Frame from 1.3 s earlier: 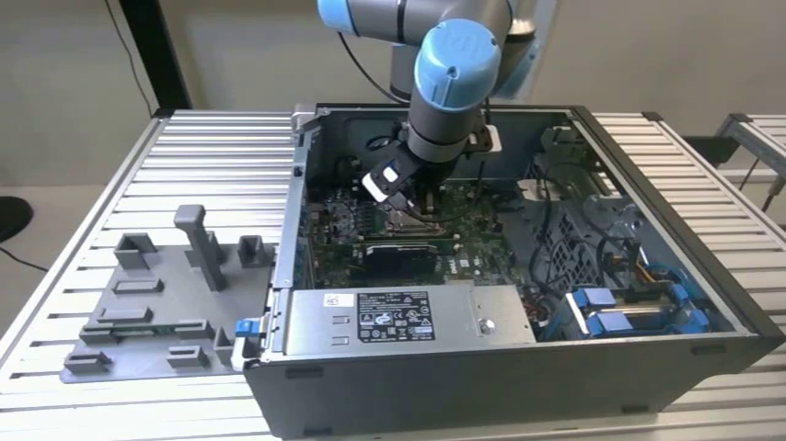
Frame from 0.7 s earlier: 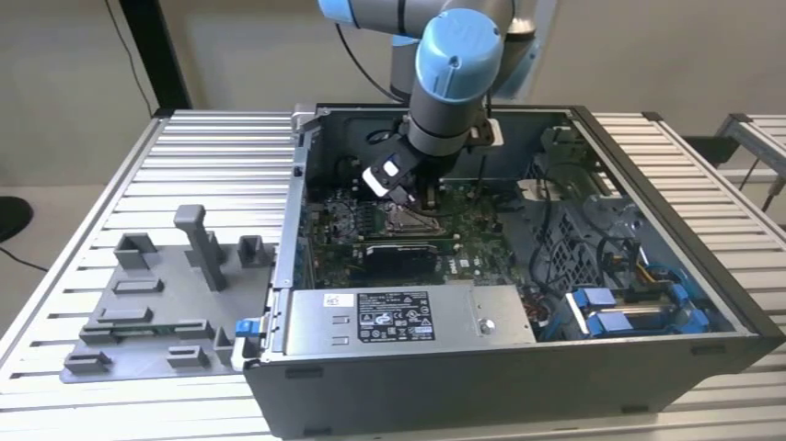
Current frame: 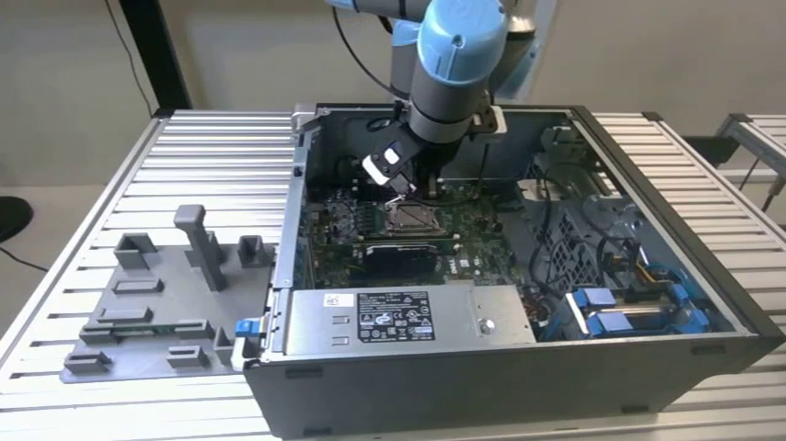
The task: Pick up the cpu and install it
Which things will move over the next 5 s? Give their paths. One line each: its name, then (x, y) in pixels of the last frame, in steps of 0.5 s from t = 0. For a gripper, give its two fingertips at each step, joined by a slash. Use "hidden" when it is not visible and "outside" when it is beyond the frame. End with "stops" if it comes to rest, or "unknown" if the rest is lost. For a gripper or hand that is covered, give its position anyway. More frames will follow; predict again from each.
gripper: (416, 188)/(416, 188) (416, 187)/(416, 187) (414, 186)/(414, 186) (404, 186)/(404, 186) (391, 186)/(391, 186) (383, 186)/(383, 186) (383, 189)/(383, 189) (383, 192)/(383, 192) stops

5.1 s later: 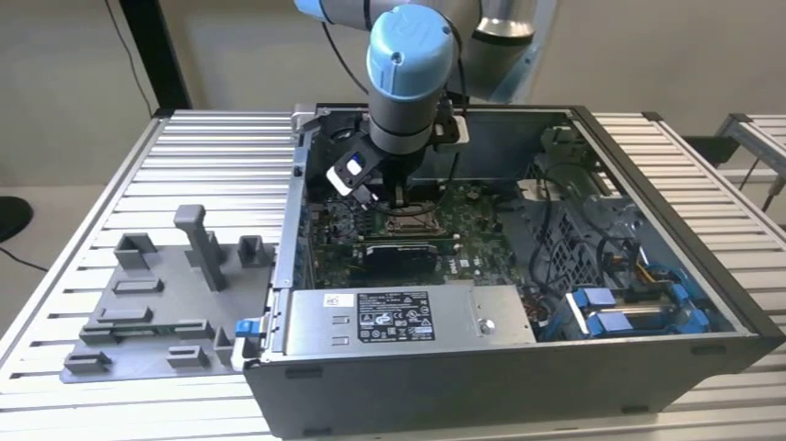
gripper: (389, 194)/(389, 194) (391, 195)/(391, 195) (393, 196)/(393, 196) (396, 197)/(396, 197) (399, 197)/(399, 197) (403, 198)/(403, 198) (407, 198)/(407, 198) stops

